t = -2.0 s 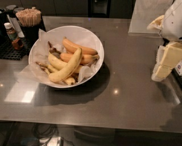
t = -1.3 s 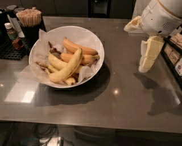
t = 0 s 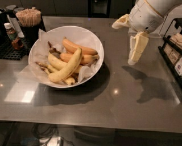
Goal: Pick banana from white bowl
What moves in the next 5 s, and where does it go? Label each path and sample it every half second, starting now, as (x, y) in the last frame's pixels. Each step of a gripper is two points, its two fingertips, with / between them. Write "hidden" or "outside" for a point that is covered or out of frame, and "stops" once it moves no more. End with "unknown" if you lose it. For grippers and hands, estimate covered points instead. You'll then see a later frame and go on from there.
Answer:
robot gripper: (113, 27)/(130, 63) (95, 16)/(123, 61) (74, 6)/(104, 47) (60, 0)/(88, 35) (58, 0)/(83, 32) (66, 4)/(89, 44) (75, 17)/(98, 59) (75, 20)/(96, 60) (74, 23)/(94, 60) (73, 26)/(92, 61) (73, 29)/(90, 62)

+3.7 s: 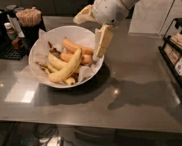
robot gripper: (75, 21)/(95, 60) (74, 24)/(93, 61) (73, 27)/(91, 62) (73, 31)/(90, 63) (73, 34)/(89, 64) (71, 33)/(87, 60) (70, 33)/(86, 58) (70, 39)/(84, 61) (70, 42)/(84, 62) (72, 47)/(80, 60) (74, 51)/(79, 59)

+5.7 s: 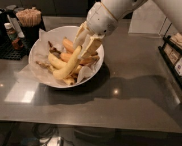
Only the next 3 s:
yellow banana: (69, 66) (69, 46) (59, 29) (50, 19) (49, 19) (47, 26) (44, 40)
robot gripper: (75, 48)/(79, 58) (69, 28)/(74, 40) (57, 10)/(63, 20) (49, 0)/(55, 8) (48, 0)/(55, 7) (45, 1)/(54, 22) (48, 17)/(57, 42)

